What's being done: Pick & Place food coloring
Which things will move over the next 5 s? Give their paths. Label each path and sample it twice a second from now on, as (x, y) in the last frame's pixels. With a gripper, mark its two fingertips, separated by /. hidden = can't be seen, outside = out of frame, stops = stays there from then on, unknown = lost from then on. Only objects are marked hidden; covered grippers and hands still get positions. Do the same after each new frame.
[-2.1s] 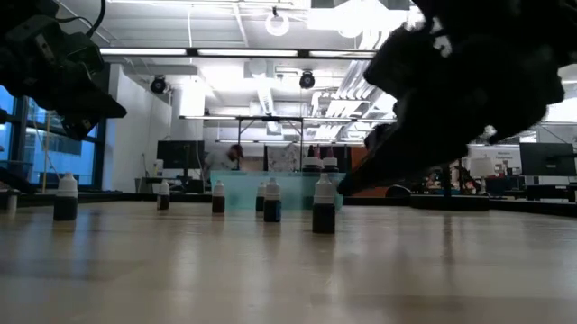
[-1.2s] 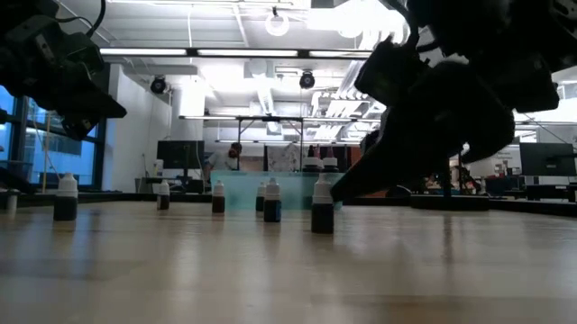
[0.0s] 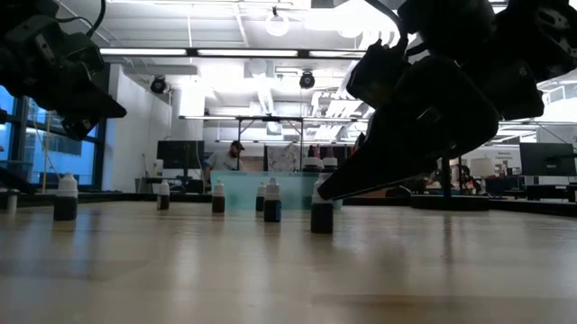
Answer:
dark food coloring bottle with white cap: (322, 205) (304, 146) (285, 86) (267, 27) (249, 98) (241, 150) (251, 174) (265, 184) hidden hidden hidden
robot's right gripper: (322, 195)/(320, 197) (309, 174)/(308, 177) (275, 88)/(276, 91) (268, 20)/(270, 22) (256, 87)/(258, 89) (237, 157)/(240, 158) (250, 168)/(253, 168) (266, 179)/(269, 180) (274, 184)/(278, 185) (267, 184)/(272, 185) (263, 185)/(270, 186)

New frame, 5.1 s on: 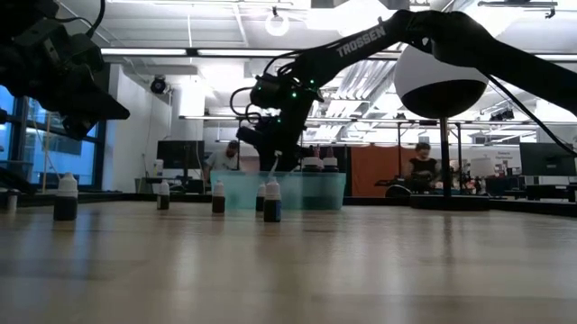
blue food coloring bottle: (272, 202) (272, 202) (272, 202) (272, 202) (272, 202) (272, 202) (272, 202) (272, 202) (272, 202) (271, 194) (264, 159)
robot's right gripper: (261, 184)/(270, 187) (257, 161)/(269, 165) (245, 97)/(252, 104) (298, 68)/(297, 81) (307, 127)/(297, 135) (278, 181)/(271, 185) (268, 183)/(265, 186) (275, 196)/(272, 197) (273, 195)/(270, 196) (272, 195)/(271, 196) (265, 154)/(265, 156)

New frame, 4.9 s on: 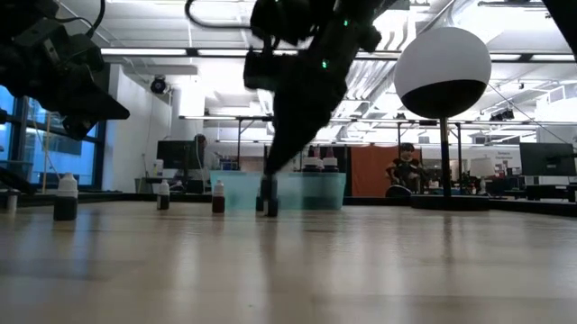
blue food coloring bottle: (269, 180) (246, 73) (262, 64) (298, 114) (291, 134) (294, 153) hidden hidden hidden hidden hidden
robot's right gripper: (269, 174)/(269, 175) (245, 68)/(247, 72) (259, 60)/(262, 62) (293, 112)/(297, 113) (285, 133)/(289, 135) (290, 156)/(293, 157) (302, 162)/(306, 163) (306, 164)/(310, 165) (305, 181)/(309, 182) stops

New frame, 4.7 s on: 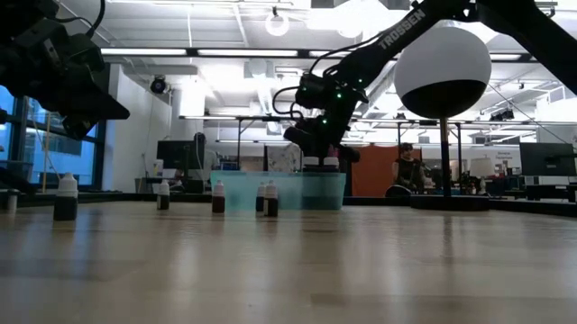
robot's right gripper: (305, 183)/(310, 184) (305, 183)/(310, 184) (304, 182)/(309, 184) (302, 182)/(310, 184) (300, 181)/(309, 184) (290, 165)/(298, 170) (282, 114)/(289, 121) (263, 76)/(267, 87) (272, 127)/(276, 135) (276, 159)/(277, 163) (281, 172)/(285, 175)

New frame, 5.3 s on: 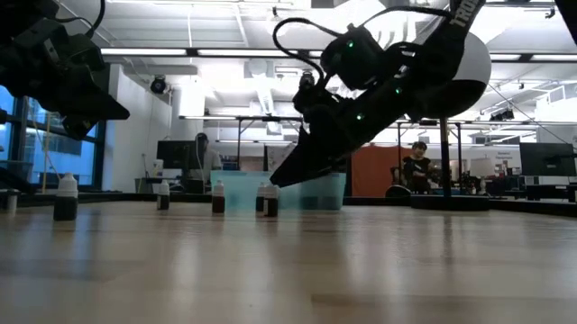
dark food coloring bottle with white label: (270, 199) (270, 199) (270, 199) (270, 199) (270, 199) (269, 199) (262, 190) (233, 141) (234, 88) (259, 122) (258, 148)
robot's right gripper: (271, 181)/(277, 184) (270, 190)/(277, 194) (264, 189)/(272, 193) (266, 189)/(271, 193) (266, 190)/(270, 192) (267, 190)/(269, 191) (262, 184)/(264, 186) (226, 134)/(228, 135) (233, 71)/(237, 72) (255, 125)/(259, 126) (259, 146)/(263, 147)

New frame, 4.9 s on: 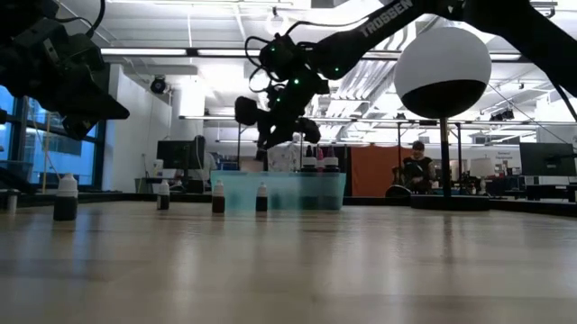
dark food coloring bottle with white label: (261, 149) (246, 145) (242, 155) (237, 165) (251, 174) (253, 178) (252, 180) (251, 187) (251, 194) stops
robot's right gripper: (258, 145)/(262, 147) (243, 139)/(247, 141) (234, 139)/(239, 141) (235, 154)/(240, 156) (248, 167)/(253, 168) (252, 174)/(257, 175) (249, 175)/(254, 176) (251, 186)/(259, 188) (244, 186)/(254, 188) (235, 179)/(253, 184) (226, 124)/(240, 132)

